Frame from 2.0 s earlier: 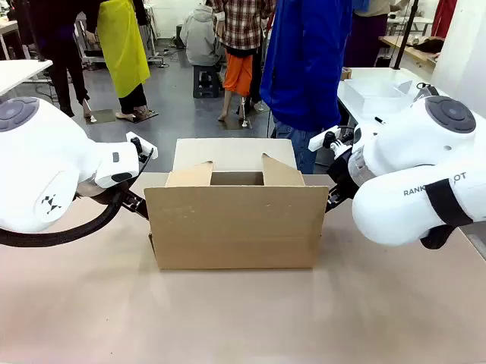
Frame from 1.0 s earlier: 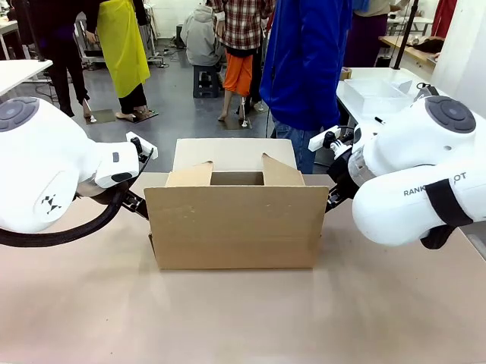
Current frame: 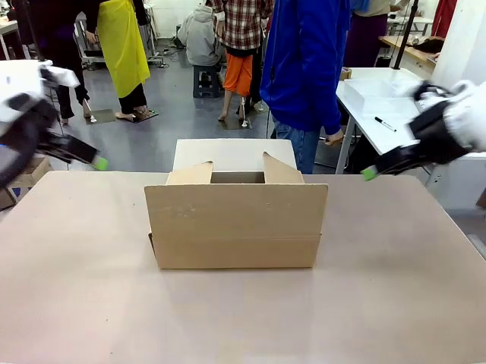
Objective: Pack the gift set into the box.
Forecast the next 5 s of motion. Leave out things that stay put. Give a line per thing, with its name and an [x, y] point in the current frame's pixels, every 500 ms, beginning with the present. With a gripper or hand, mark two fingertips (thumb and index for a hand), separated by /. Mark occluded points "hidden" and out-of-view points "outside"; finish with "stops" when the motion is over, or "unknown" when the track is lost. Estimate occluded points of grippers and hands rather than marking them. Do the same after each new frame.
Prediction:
white marker with black cap: [385, 124] [385, 124] [385, 124] [388, 117] [397, 90] [387, 94] hidden hidden hidden hidden hidden
hand on the left: [327, 141]/[332, 145] [346, 116]/[342, 121] [374, 115]/[375, 120] [389, 115]/[395, 119] [398, 85]/[402, 90] [389, 87]/[392, 93] [384, 89]/[387, 95] outside outside outside outside
robot's left gripper: [106, 167]/[77, 159] outside outside outside outside [131, 143]/[112, 159] [165, 154]/[139, 164] [185, 159]/[157, 166] [223, 179]/[188, 179] [232, 188]/[195, 183] [233, 188]/[196, 183]
robot's right gripper: [390, 173]/[363, 177] outside/[482, 149] outside outside [484, 168]/[480, 139] [357, 146]/[340, 142] [326, 149]/[308, 156] [316, 150]/[299, 157] [316, 147]/[298, 153] stops

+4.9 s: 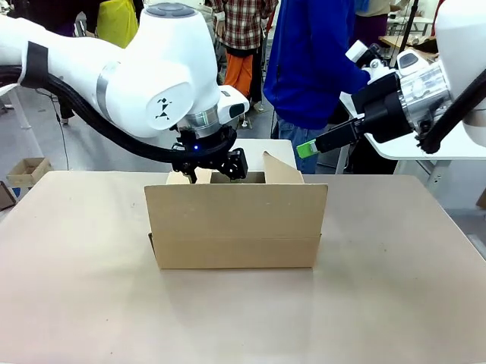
brown cardboard box: [236, 212] [236, 212] [235, 212] [232, 213] [228, 213] stops
robot's left gripper: [235, 187]/[197, 182] [230, 194]/[193, 186] [221, 197]/[184, 189] [196, 200]/[158, 189] [188, 189]/[148, 177] [158, 180]/[116, 168] [144, 178]/[104, 172] [127, 187]/[91, 191] [123, 195]/[93, 203] stops
robot's right gripper: [316, 146]/[299, 152] [316, 146]/[299, 152] [316, 146]/[299, 152] [316, 146]/[299, 152] [316, 146]/[299, 152] [316, 147]/[299, 152] [316, 147]/[299, 153] [316, 147]/[299, 153] [316, 147]/[299, 153] [281, 150]/[251, 158] [278, 162]/[244, 176]

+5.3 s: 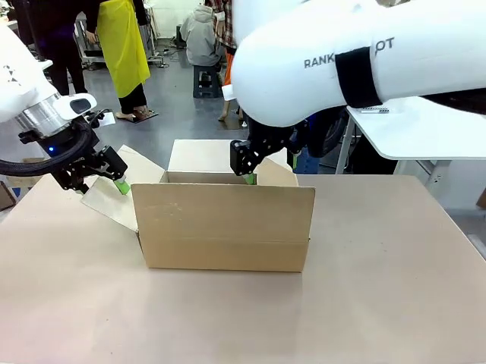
white plastic basket: [377, 96] hidden hidden hidden hidden hidden hidden hidden hidden [340, 98] [330, 108]
gray zippered pouch: hidden hidden hidden hidden hidden hidden hidden hidden hidden [335, 91] [327, 102]
white rectangular case: hidden hidden hidden hidden hidden hidden hidden hidden hidden [346, 99] [339, 110]
hand on the left: outside outside outside outside outside outside outside outside outside [305, 87]/[310, 102] [295, 96]/[297, 111]
hand on the right: outside outside outside outside outside outside outside outside outside [354, 79]/[363, 84] [352, 89]/[360, 96]
robot's right gripper: [290, 167]/[251, 182] [275, 173]/[235, 185] [272, 171]/[234, 182] [279, 169]/[243, 180] [289, 168]/[254, 179] [301, 166]/[267, 178] [317, 160]/[281, 173] [333, 149]/[294, 160] [363, 175]/[325, 181] [359, 196]/[323, 195] [363, 190]/[327, 191]

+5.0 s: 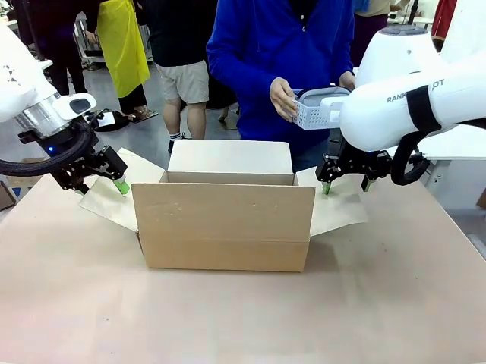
white plastic basket: [330, 108] [318, 108] [291, 104] [246, 126] [222, 174] [224, 187] [226, 200] stops
gray zippered pouch: [327, 102] [316, 101] [292, 96] [252, 119] [228, 169] [229, 183] [229, 197] stops
white rectangular case: [339, 110] [325, 111] [300, 107] [260, 131] [238, 177] hidden hidden hidden hidden hidden hidden
hand on the left: [295, 96]/[297, 111] [279, 93]/[276, 108] [250, 84]/[241, 97] [199, 105]/[188, 113] [167, 152]/[156, 158] outside outside outside outside [172, 160]/[166, 169] [169, 161]/[164, 176]
hand on the right: [352, 89]/[360, 96] [349, 93]/[357, 100] [334, 92]/[341, 100] [301, 115]/[309, 125] [282, 159]/[291, 168] outside outside outside outside [294, 167]/[298, 171] [293, 152]/[298, 173]
robot's left gripper: [124, 192]/[93, 199] [124, 192]/[93, 199] [124, 192]/[93, 199] [124, 192]/[93, 199] [124, 192]/[93, 199] [124, 192]/[93, 199] [124, 192]/[93, 199] [116, 182]/[89, 192] outside outside/[4, 158] outside
robot's right gripper: [363, 190]/[327, 191] [363, 190]/[327, 191] [363, 190]/[327, 191] [363, 190]/[327, 191] [363, 190]/[327, 191] [363, 190]/[327, 191] [363, 190]/[327, 191] [354, 180]/[319, 179] [395, 169]/[373, 149] [402, 178]/[381, 155] [400, 175]/[380, 152]

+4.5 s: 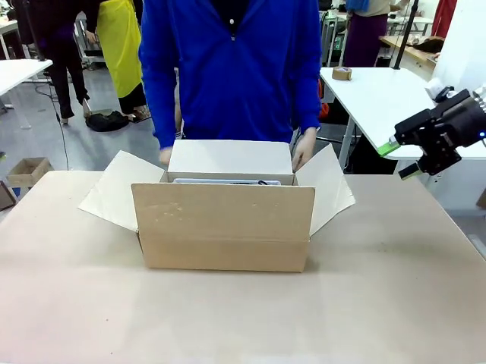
brown cardboard box: [226, 214] [226, 214] [226, 214] [226, 217] [226, 221] [227, 223] [231, 229] stops
hand on the left: [172, 160]/[166, 169] [169, 161]/[164, 176] [168, 173]/[160, 187] [152, 196]/[148, 207] [149, 206]/[146, 232] [172, 199]/[159, 241] [191, 189]/[166, 214] [215, 173]/[179, 180] [215, 173]/[179, 184] [215, 173]/[180, 190] [215, 173]/[180, 190]
hand on the right: [294, 167]/[298, 171] [293, 152]/[298, 173] [284, 164]/[290, 180] [278, 178]/[293, 186] [276, 180]/[294, 185] [274, 186]/[282, 184] [272, 204]/[289, 207] [270, 215]/[294, 232] [264, 178]/[284, 193] stops
robot's left gripper: outside/[4, 158] outside outside/[1, 157] outside/[0, 157] outside/[3, 154] outside/[6, 156] outside/[5, 156] outside/[5, 156] outside/[5, 156] [13, 128]/[19, 159] [144, 148]/[147, 155]
robot's right gripper: [402, 178]/[381, 155] [400, 175]/[380, 152] [401, 175]/[380, 152] [401, 175]/[380, 152] [401, 175]/[380, 152] [401, 175]/[380, 152] [401, 175]/[380, 152] [401, 175]/[380, 152] [401, 175]/[380, 152] [388, 175]/[367, 154] [283, 162]/[270, 164]

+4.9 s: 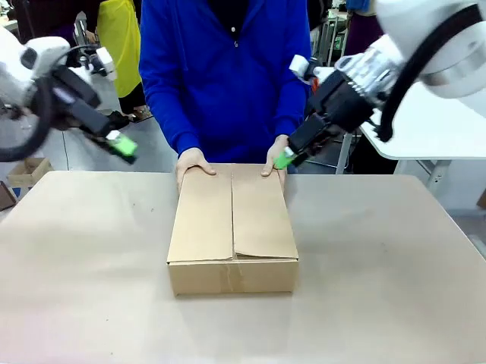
hand on the left: [215, 173]/[180, 190] [215, 173]/[180, 190] [215, 173]/[180, 190] [215, 173]/[180, 190] [214, 173]/[180, 190] [214, 173]/[180, 190] [214, 173]/[180, 190] [216, 168]/[191, 180] [217, 163]/[203, 170] [241, 147]/[233, 153] [279, 124]/[275, 131]
hand on the right: [264, 174]/[283, 190] [264, 174]/[283, 190] [264, 174]/[283, 190] [264, 174]/[283, 190] [264, 174]/[283, 190] [264, 174]/[283, 190] [264, 174]/[283, 190] [266, 167]/[274, 178] [268, 159]/[264, 166] [284, 137]/[279, 143] [309, 104]/[309, 113]
robot's left gripper: [128, 151]/[131, 161] [149, 125]/[143, 127] [154, 136]/[146, 130] [165, 179]/[176, 157] [167, 208]/[185, 180] [201, 215]/[209, 187] [196, 223]/[204, 197] stops
robot's right gripper: [295, 167]/[278, 165] [273, 131]/[282, 144] [270, 124]/[282, 139] [262, 123]/[267, 145] [255, 160]/[260, 183] [256, 189]/[263, 212] [259, 195]/[265, 217] stops

